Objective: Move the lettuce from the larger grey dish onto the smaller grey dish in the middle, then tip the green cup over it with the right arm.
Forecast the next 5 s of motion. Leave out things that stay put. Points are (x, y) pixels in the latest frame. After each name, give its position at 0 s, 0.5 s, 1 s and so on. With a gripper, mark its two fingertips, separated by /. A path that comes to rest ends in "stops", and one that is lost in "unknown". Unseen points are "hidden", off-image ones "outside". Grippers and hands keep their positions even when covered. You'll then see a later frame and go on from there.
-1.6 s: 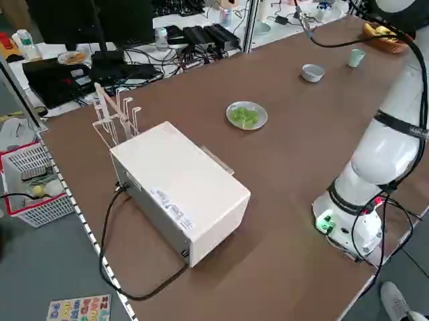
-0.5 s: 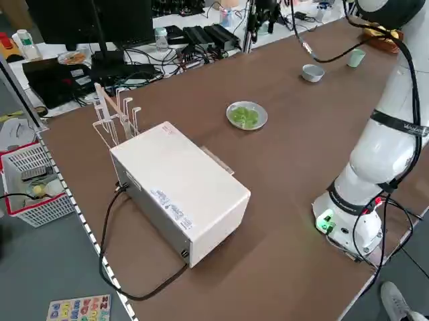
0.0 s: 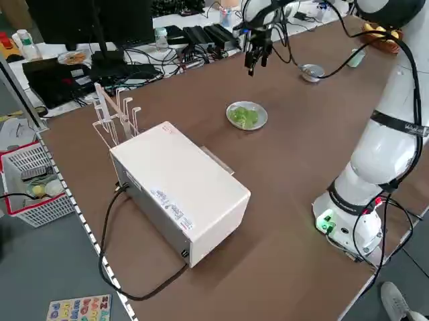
green lettuce leaf: (244, 117) (244, 117) (244, 117) (244, 117) (244, 117) (251, 107) (266, 81) (285, 65) (310, 63) (318, 61) (318, 64)
left gripper: (251, 76)/(264, 66) (247, 99)/(256, 89) (243, 119)/(248, 108) (241, 122)/(244, 112) (240, 122)/(241, 115) (246, 110)/(247, 106) (260, 81)/(261, 78) (279, 63)/(281, 61) (305, 60)/(307, 58) (314, 60)/(317, 58) (314, 63)/(317, 61)
right gripper: outside outside outside (351, 48)/(365, 53) (350, 50)/(364, 56) (349, 52)/(363, 58) (350, 52)/(362, 59) (349, 52)/(361, 60) (346, 53)/(358, 60) stops

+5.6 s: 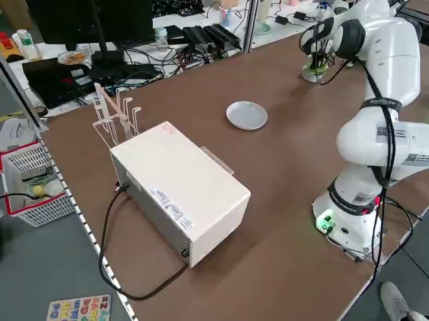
light green cup: (353, 58) hidden hidden hidden hidden (329, 41) (331, 48) (334, 55) (334, 54) (334, 51) (334, 48)
left gripper: (313, 68)/(316, 66) (309, 66)/(317, 63) (306, 64)/(318, 60) (291, 61)/(302, 55) (272, 58)/(282, 49) (254, 54)/(262, 44) outside outside (239, 13)/(260, 7) (238, 16)/(259, 10) (237, 20)/(257, 13)
right gripper: (348, 54)/(357, 61) outside outside outside outside (330, 33)/(330, 46) (332, 39)/(332, 53) (335, 47)/(336, 61) (336, 45)/(336, 58) (337, 43)/(335, 55) (337, 41)/(335, 52)

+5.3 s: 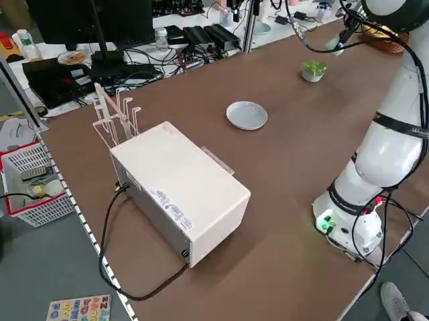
light green cup: (334, 46) (333, 49) (332, 52) (331, 53) (331, 54) (330, 55) (330, 55) (330, 55) (330, 54) (330, 54) (330, 51)
right gripper: (337, 39)/(334, 50) (335, 42)/(333, 53) (334, 45)/(332, 56) (333, 46)/(331, 57) (333, 47)/(329, 57) (332, 47)/(328, 58) (332, 47)/(328, 57) (332, 47)/(328, 57) (332, 47)/(327, 56) stops

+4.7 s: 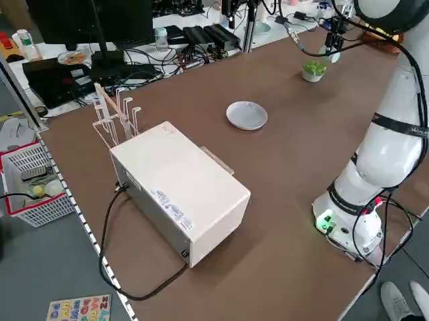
light green cup: (330, 54) (330, 48) (332, 45) (340, 46) (347, 46) (352, 46) (357, 45) (358, 50) (359, 54) stops
left gripper: (231, 28)/(251, 21) (230, 27)/(249, 20) (229, 24)/(249, 18) (230, 18)/(250, 11) (230, 11)/(251, 5) stops
right gripper: (332, 47)/(327, 56) (333, 41)/(328, 51) (335, 38)/(331, 48) (339, 39)/(340, 50) (344, 39)/(349, 52) (348, 39)/(354, 52) (353, 39)/(359, 52) (354, 43)/(360, 56) (354, 47)/(361, 60) (355, 49)/(363, 62) (356, 45)/(366, 56)

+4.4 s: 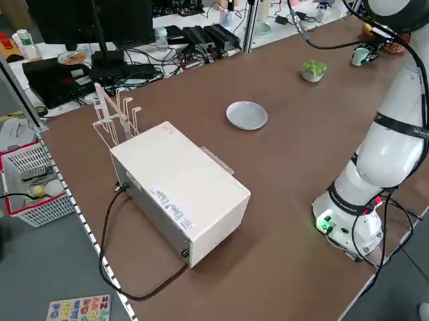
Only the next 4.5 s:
right gripper: (355, 50)/(363, 63) (356, 46)/(365, 57) (357, 42)/(368, 52) (358, 37)/(371, 46) (351, 22)/(364, 29) (347, 13)/(359, 18) outside outside outside outside

